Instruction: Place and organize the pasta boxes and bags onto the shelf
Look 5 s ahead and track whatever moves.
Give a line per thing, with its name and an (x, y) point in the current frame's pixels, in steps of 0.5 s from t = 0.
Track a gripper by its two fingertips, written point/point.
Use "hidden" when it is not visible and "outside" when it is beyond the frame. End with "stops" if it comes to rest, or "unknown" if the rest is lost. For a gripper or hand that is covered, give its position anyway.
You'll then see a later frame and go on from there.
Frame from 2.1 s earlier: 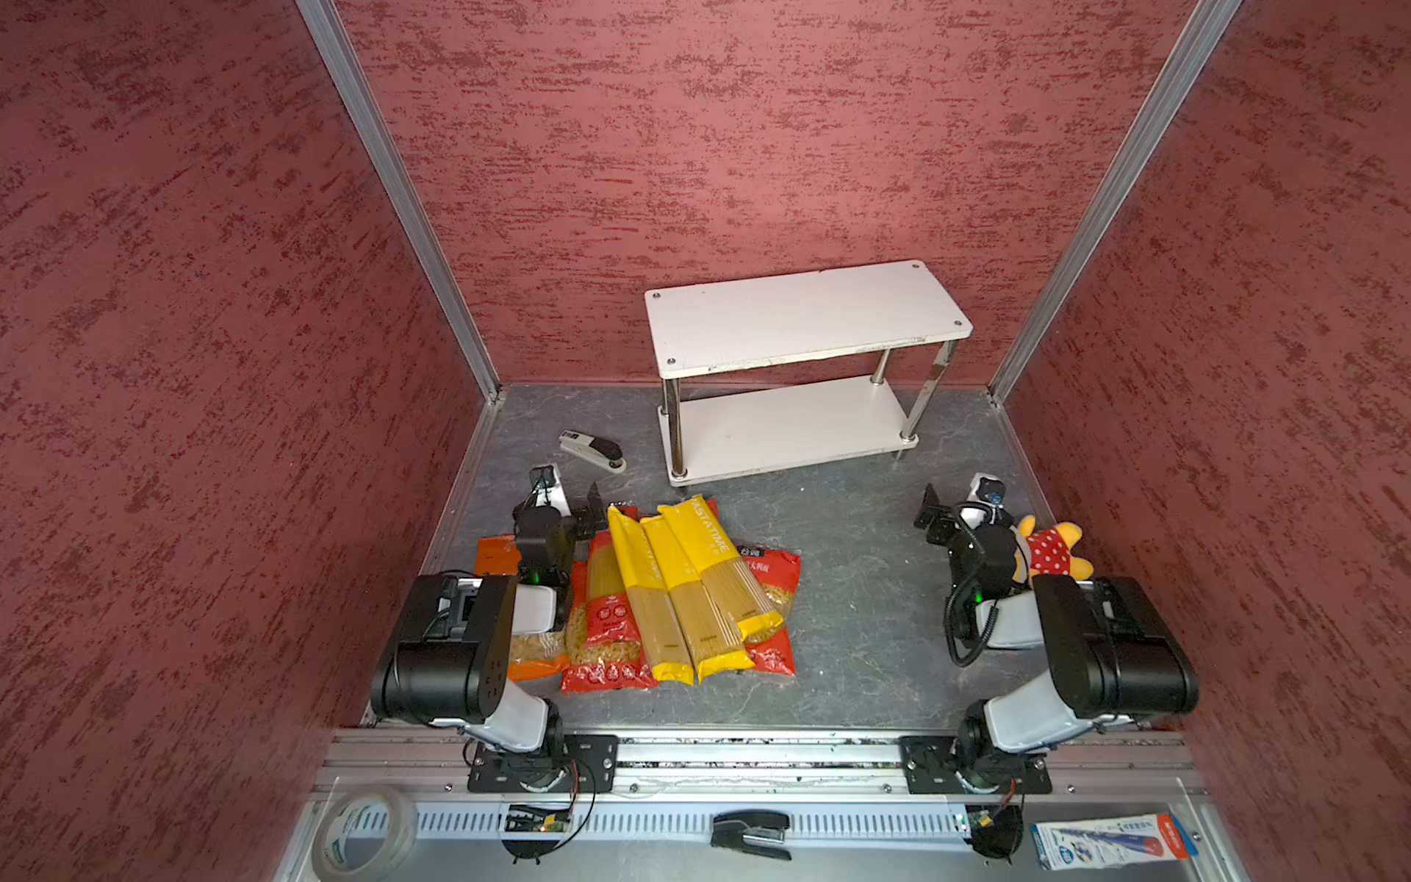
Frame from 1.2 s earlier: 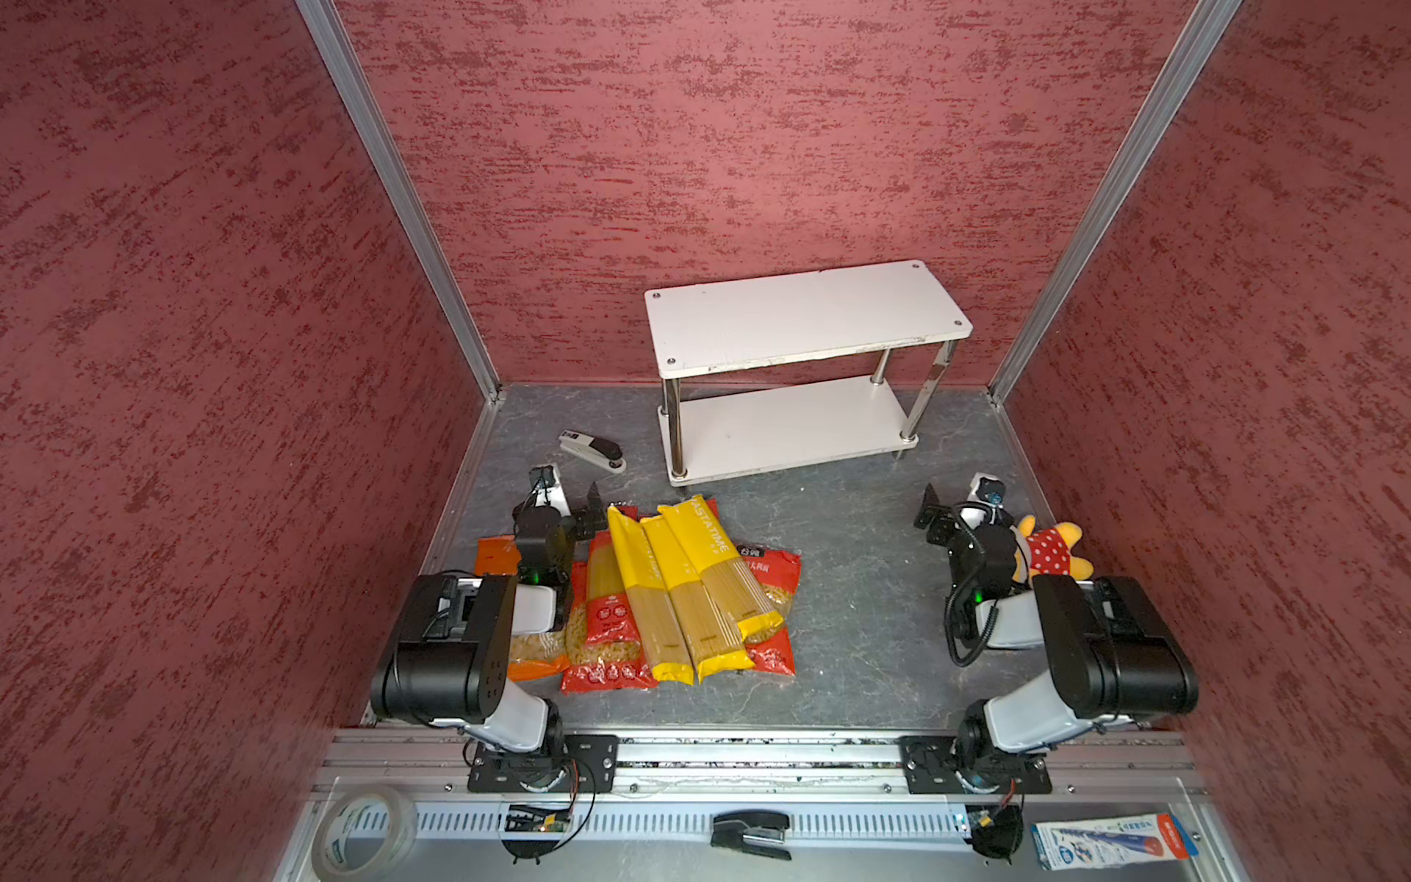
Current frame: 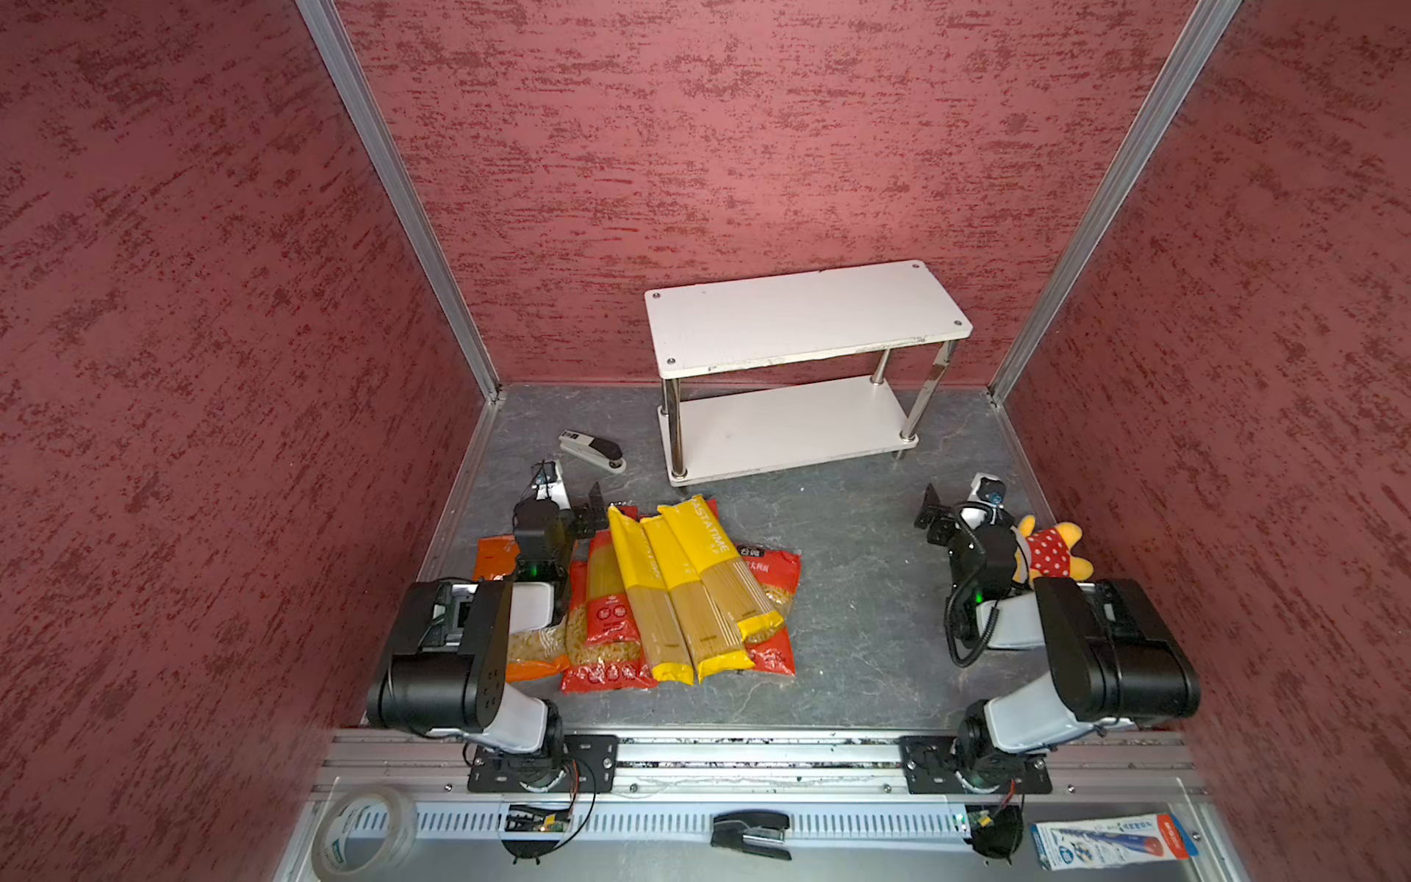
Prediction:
yellow spaghetti bag: (721, 569) (721, 569) (721, 569) (721, 569) (725, 569) (727, 569) (723, 571) (719, 574) (732, 575) (740, 534) (729, 471)
robot's left gripper: (545, 491)/(596, 485) (513, 457)/(570, 436) (583, 476)/(627, 458) (664, 519)/(709, 506) (669, 549)/(702, 532) (687, 559)/(710, 545) (691, 557)/(695, 554) (695, 555)/(697, 554) (685, 536)/(701, 527) (691, 491)/(715, 487) (718, 427)/(735, 432)
robot's right gripper: (933, 487)/(985, 499) (966, 441)/(1014, 471) (847, 467)/(879, 484) (777, 501)/(793, 507) (750, 513)/(760, 517) (726, 542)/(740, 547) (715, 555)/(725, 561) (716, 561)/(723, 567) (733, 572)/(737, 573) (751, 532)/(754, 530) (731, 469)/(734, 466)

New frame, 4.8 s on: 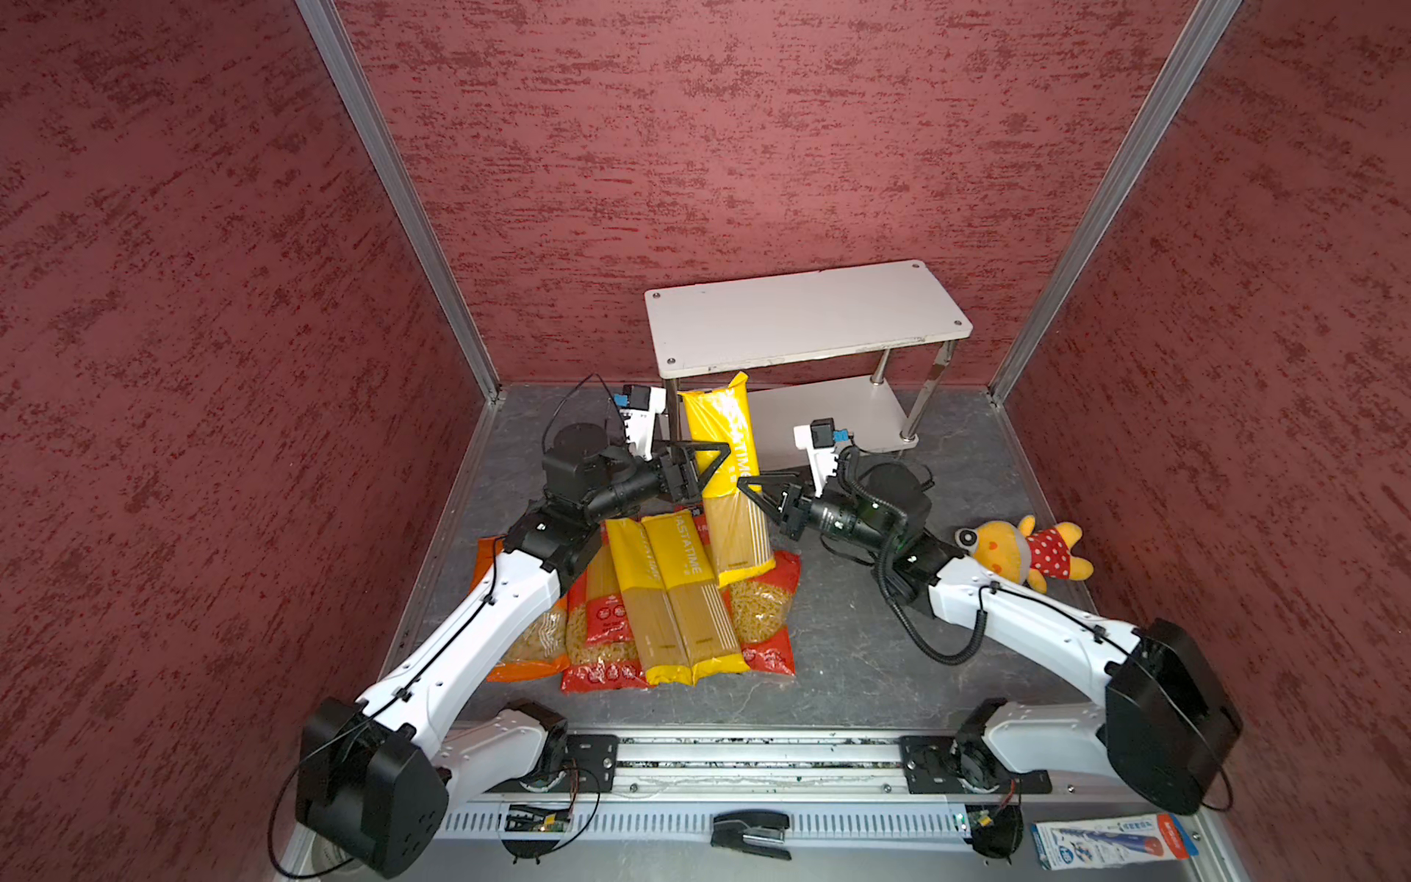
yellow spaghetti bag: (730, 478) (728, 459) (720, 400) (720, 385) (703, 353) (698, 340) (706, 332) (708, 331) (705, 331) stops
robot's left gripper: (703, 445)/(727, 449) (728, 418)/(735, 420) (715, 354)/(719, 355) (721, 344)/(723, 344) (697, 310)/(706, 302) (625, 341)/(643, 315) (631, 360)/(651, 336) (631, 402)/(654, 381) (630, 420)/(655, 399) stops
robot's right gripper: (739, 481)/(741, 478) (737, 459)/(740, 456) (771, 455)/(775, 450) (765, 462)/(763, 459) (758, 423)/(757, 422) (756, 370)/(756, 372) (756, 360)/(756, 363) (746, 356)/(750, 374) (746, 362)/(747, 367) (733, 361)/(734, 365) (724, 358)/(725, 363)

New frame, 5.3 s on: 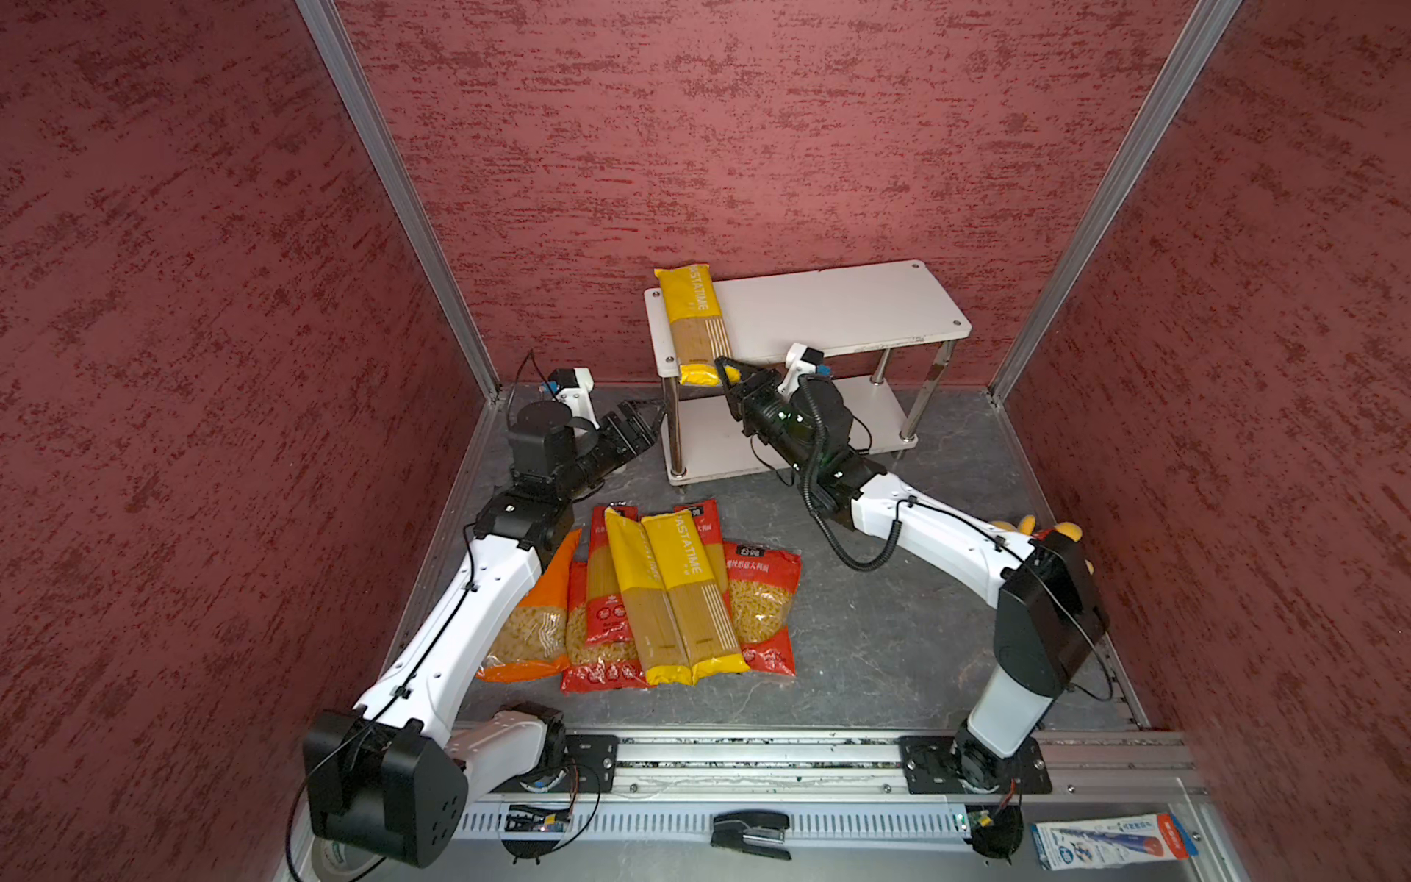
robot's left gripper: (636, 423)/(664, 405) (635, 424)/(663, 405) (631, 427)/(661, 409) (645, 497)/(682, 482) (669, 568)/(709, 556) (661, 584)/(691, 571) (662, 582)/(689, 569) (657, 554)/(688, 540) (671, 568)/(702, 555) stops
robot's right gripper: (720, 361)/(720, 365) (713, 363)/(714, 367) (700, 370)/(708, 390) (733, 456)/(747, 464) (716, 573)/(733, 577) (697, 589)/(714, 592) (698, 586)/(702, 587) (717, 597)/(723, 597) (717, 597)/(728, 596) (704, 555)/(720, 552) (706, 573)/(723, 571)

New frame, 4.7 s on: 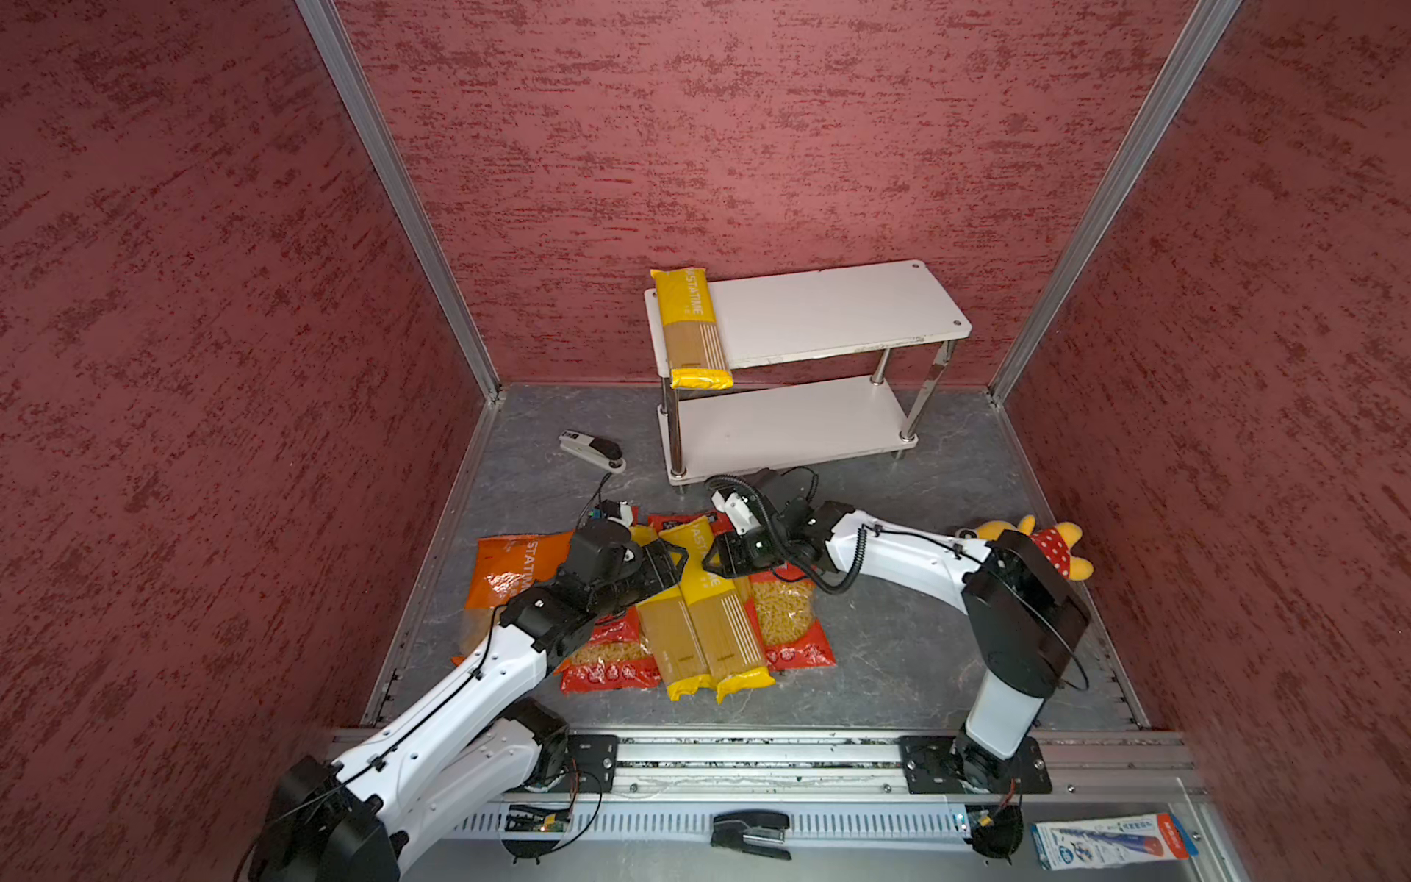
yellow spaghetti bag: (717, 606) (717, 606) (716, 606) (713, 604) (727, 574) (733, 527) (730, 484) (726, 460) (730, 456) (737, 439) (743, 407)
robot's left gripper: (657, 570)/(686, 555) (664, 574)/(694, 560) (669, 576)/(699, 562) (671, 575)/(699, 562) (661, 534)/(690, 524) (666, 492)/(692, 493) (691, 467)/(709, 479) (711, 445)/(719, 465) (725, 443)/(728, 451) (727, 415)/(730, 420) (740, 379)/(744, 382)
robot's right gripper: (705, 566)/(722, 563) (712, 568)/(730, 567) (711, 575)/(724, 575) (712, 580)/(715, 580) (724, 564)/(725, 564) (734, 511)/(735, 510) (737, 476)/(738, 475) (735, 452)/(735, 451) (739, 445)/(744, 436) (762, 468)/(778, 449) (761, 476)/(768, 464)

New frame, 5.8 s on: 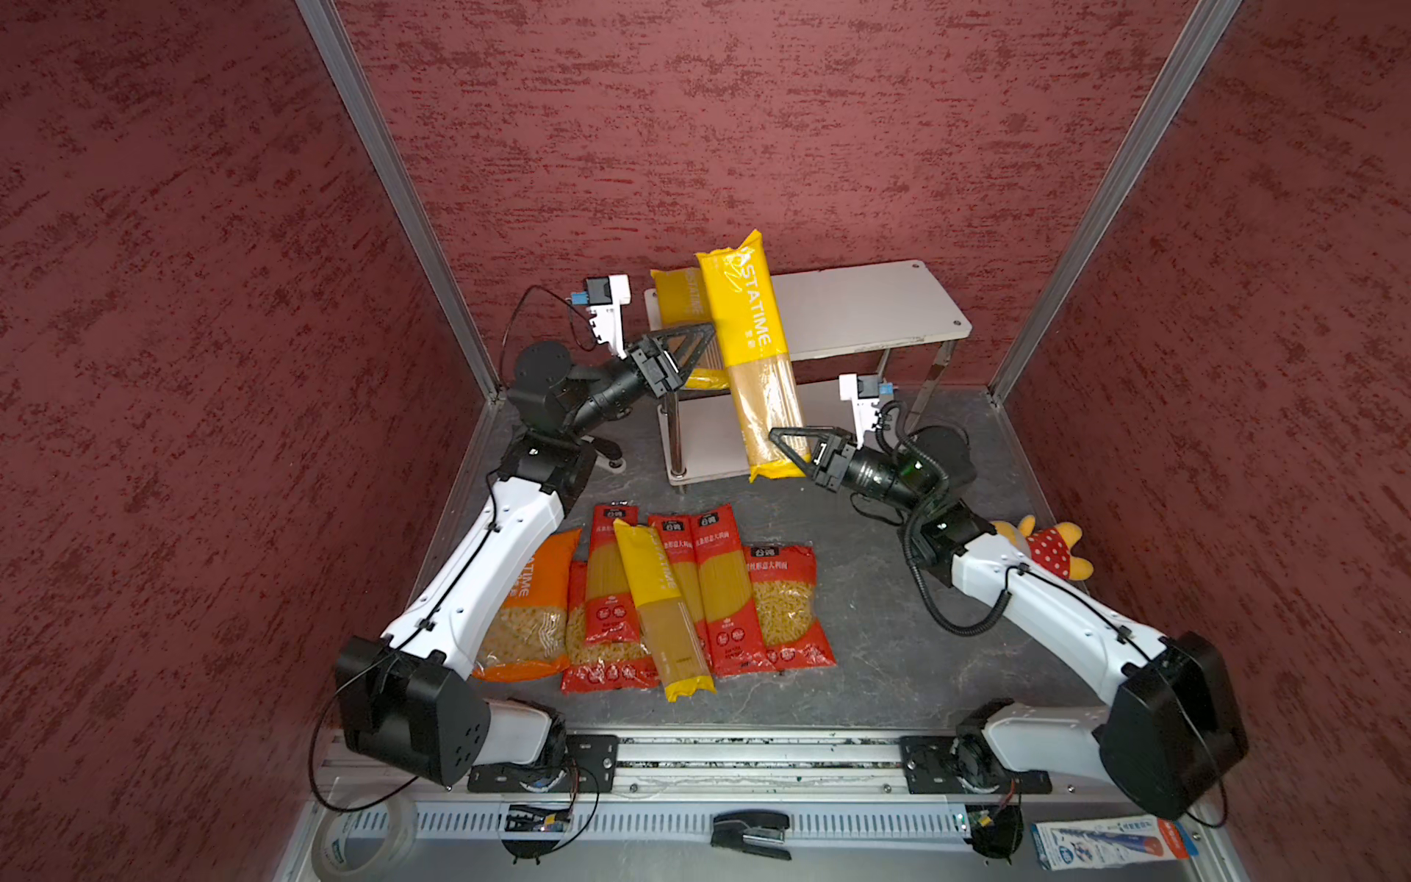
yellow spaghetti bag: (754, 355) (768, 294) (744, 317) stops
yellow spaghetti bag: (664, 611) (664, 611) (664, 611) (664, 611) (664, 611) (664, 611) (664, 611) (664, 611) (664, 611) (678, 601) (702, 584)
robot's left gripper: (694, 328)/(709, 328) (653, 374)/(673, 373) (667, 407)/(687, 404) (687, 429)/(709, 430) (698, 462)/(724, 469) (692, 459)/(719, 467) (665, 485)/(695, 483) (619, 565)/(648, 551) (625, 584)/(651, 568) stops
robot's right gripper: (774, 429)/(776, 427) (776, 343)/(779, 347) (759, 343)/(764, 355) (779, 363)/(786, 382) (771, 365)/(774, 379) (764, 363)/(766, 370) (776, 386)/(779, 402) (735, 502)/(746, 511) (677, 559)/(694, 563) (660, 575)/(665, 576) (672, 569)/(673, 569)

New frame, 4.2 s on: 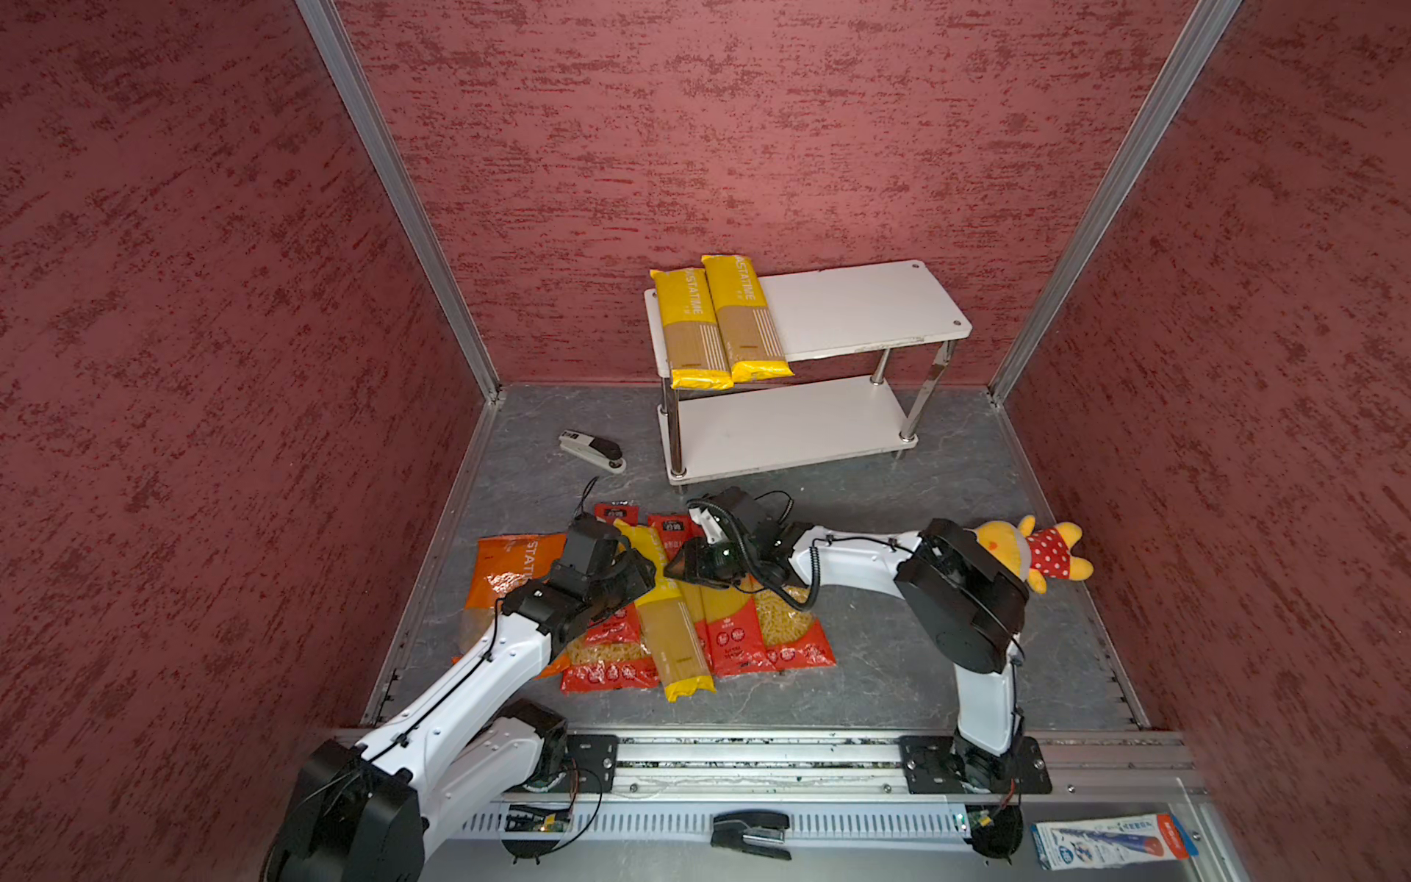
yellow spaghetti bag: (664, 611) (687, 594) (711, 578) (717, 575) (714, 578) (716, 579) (717, 579) (717, 578) (717, 577) (723, 574) (734, 562)
robot's left gripper: (631, 583)/(653, 569) (637, 585)/(653, 575) (641, 559)/(660, 547) (686, 563)/(706, 554) (708, 567)/(720, 562) (710, 571)/(719, 567) (689, 580)/(704, 573) (696, 584)/(706, 578) (700, 583)/(707, 579) (689, 567)/(700, 562) (677, 523)/(695, 521)
robot's right gripper: (666, 572)/(683, 576) (659, 574)/(661, 575) (693, 552)/(694, 552) (727, 531)/(741, 537) (731, 542)/(740, 546) (710, 546)/(718, 550) (725, 553)/(743, 561) (726, 578)/(743, 586) (715, 573)/(730, 581) (724, 576)/(728, 578) (734, 558)/(738, 556)

